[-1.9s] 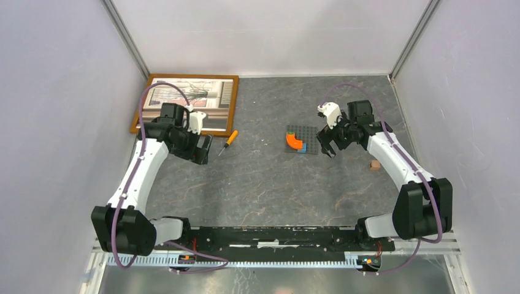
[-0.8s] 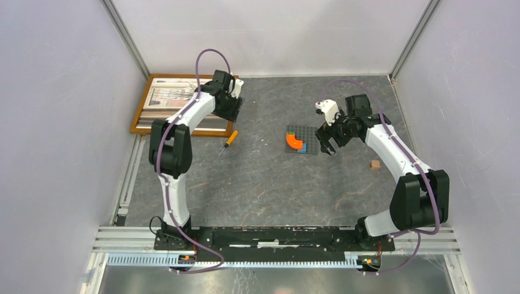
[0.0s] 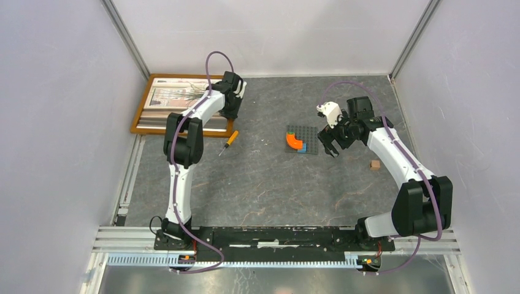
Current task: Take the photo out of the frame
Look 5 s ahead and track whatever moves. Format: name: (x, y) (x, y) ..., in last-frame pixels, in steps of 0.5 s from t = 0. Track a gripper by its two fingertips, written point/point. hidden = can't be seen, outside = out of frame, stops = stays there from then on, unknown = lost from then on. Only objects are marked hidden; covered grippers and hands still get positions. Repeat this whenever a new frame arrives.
wooden picture frame: (186, 104) (201, 109) (217, 114) (236, 120) (260, 124) (287, 130) (287, 132) (278, 123) stops
orange-handled screwdriver: (228, 143) (227, 150) (226, 161) (223, 169) (223, 171) hidden hidden (214, 166) (214, 166) (214, 166) hidden
grey baseplate with colored bricks: (301, 140) (301, 140) (301, 140) (304, 142) (318, 158) (332, 183) (333, 189) stops
robot's left gripper: (231, 118)/(235, 120) (241, 127)/(245, 129) (251, 141)/(255, 144) (261, 154)/(264, 157) (273, 164)/(274, 168) (285, 176)/(285, 181) (275, 176)/(275, 181) (254, 160)/(254, 165) (243, 141)/(250, 159) (248, 150)/(254, 171) (276, 158)/(276, 173)
robot's right gripper: (326, 151)/(340, 135) (326, 151)/(341, 135) (326, 151)/(340, 135) (326, 149)/(341, 135) (333, 144)/(349, 131) (333, 149)/(349, 137) (332, 148)/(348, 137) (327, 147)/(343, 140) (320, 145)/(336, 140) (306, 145)/(321, 140) (304, 137)/(318, 134)

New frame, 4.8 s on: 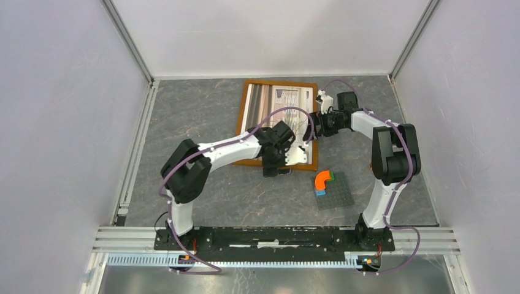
wooden picture frame: (278, 123) (279, 123) (279, 123) (283, 122) (285, 120) (285, 119) (294, 108) (298, 126) (323, 125) (348, 111) (317, 92)
grey baseplate with colored bricks: (333, 189) (333, 189) (333, 189) (333, 189) (333, 189) (333, 189) (333, 189) (333, 189) (348, 182) (367, 172) (369, 168)
small wooden cube: (375, 164) (375, 164) (375, 164) (375, 164) (375, 164) (375, 164) (375, 164) (375, 164) (379, 163) (384, 162) (388, 160)
robot's left gripper: (272, 158)/(273, 175) (278, 161)/(278, 168) (281, 164)/(281, 166) (288, 161)/(288, 163) (292, 159)/(292, 160) (293, 148)/(296, 160) (274, 112)/(287, 129) (232, 100)/(250, 111) (225, 103)/(244, 113) (221, 101)/(240, 109) (205, 97)/(225, 101)
robot's right gripper: (304, 139)/(317, 134) (318, 133)/(332, 133) (317, 134)/(328, 137) (313, 135)/(319, 144) (312, 131)/(311, 140) (312, 131)/(313, 134) (320, 114)/(322, 116) (326, 129)/(329, 131) (360, 136)/(364, 135) (376, 119)/(382, 117) (341, 96)/(346, 91)

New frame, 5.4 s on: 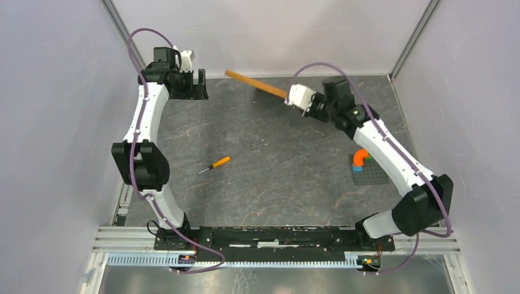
wooden picture frame: (282, 97) (273, 111) (275, 110) (277, 117) stops
orange-handled screwdriver: (214, 166) (214, 166) (214, 166) (214, 166) (214, 166) (214, 166) (219, 166) (239, 159) (257, 150) (268, 146) (283, 140)
robot's left gripper: (187, 97)/(208, 98) (185, 117)/(204, 120) (184, 126)/(203, 130) (186, 136)/(204, 142) (206, 153)/(218, 166) (219, 160)/(225, 171) (220, 165)/(220, 165) (244, 150)/(244, 150) (263, 147)/(263, 147) (269, 147)/(269, 147) (258, 130)/(267, 148)
robot's right gripper: (312, 109)/(314, 103) (300, 132)/(301, 126) (299, 138)/(300, 133) (299, 156)/(300, 142) (289, 163)/(291, 141) (302, 136)/(313, 121) (297, 139)/(309, 127) (283, 142)/(291, 137) (271, 147)/(275, 146) (270, 143)/(272, 143) (289, 136)/(290, 136)

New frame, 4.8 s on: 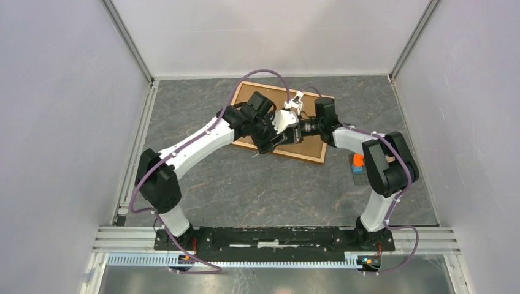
wooden picture frame: (277, 120) (277, 120) (277, 120) (266, 138) (262, 145) stops
orange-handled screwdriver: (268, 147) (313, 127) (323, 126) (326, 129) (328, 132) (316, 139) (316, 142) (316, 139) stops
robot's left gripper: (266, 136)/(272, 150) (260, 135)/(264, 152) (261, 148)/(261, 156) (247, 169)/(246, 173) (245, 175)/(245, 181) (249, 166)/(251, 184) (257, 165)/(258, 185) (262, 165)/(263, 186) stops
robot's right gripper: (275, 143)/(275, 143) (319, 122)/(321, 123) (329, 122)/(331, 122) (331, 124)/(332, 124) (329, 128)/(331, 127) (317, 137)/(319, 135) (318, 139)/(320, 136) (316, 138)/(318, 136) stops

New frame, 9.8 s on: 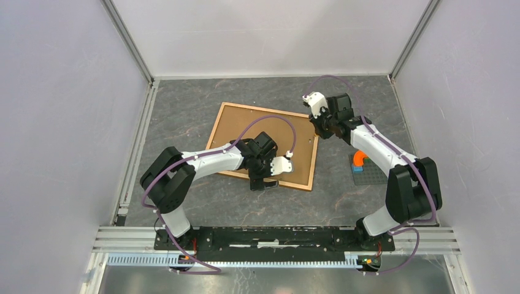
wooden picture frame: (262, 145) (262, 145) (262, 145) (262, 145) (262, 145) (262, 145) (262, 145) (269, 136) (274, 139) stops
orange-handled screwdriver: (316, 133) (315, 134) (315, 131) (314, 127) (314, 129) (316, 134) (321, 133) (329, 120) (333, 116) (335, 117) (337, 119)
robot's left gripper: (262, 168)/(263, 189) (262, 168)/(263, 189) (262, 168)/(263, 189) (259, 167)/(262, 188) (228, 149)/(239, 165) (232, 164)/(231, 184) (241, 169)/(240, 179) (260, 167)/(261, 169) (277, 170)/(286, 182) (248, 101)/(262, 112) (252, 114)/(260, 122)
robot's right gripper: (317, 131)/(319, 129) (315, 133)/(318, 131) (312, 134)/(315, 132) (309, 135)/(311, 133) (315, 122)/(317, 120) (317, 131)/(319, 129) (322, 130)/(324, 128) (331, 115)/(333, 114) (334, 114)/(337, 112) (336, 113)/(339, 112) (338, 116)/(340, 114)

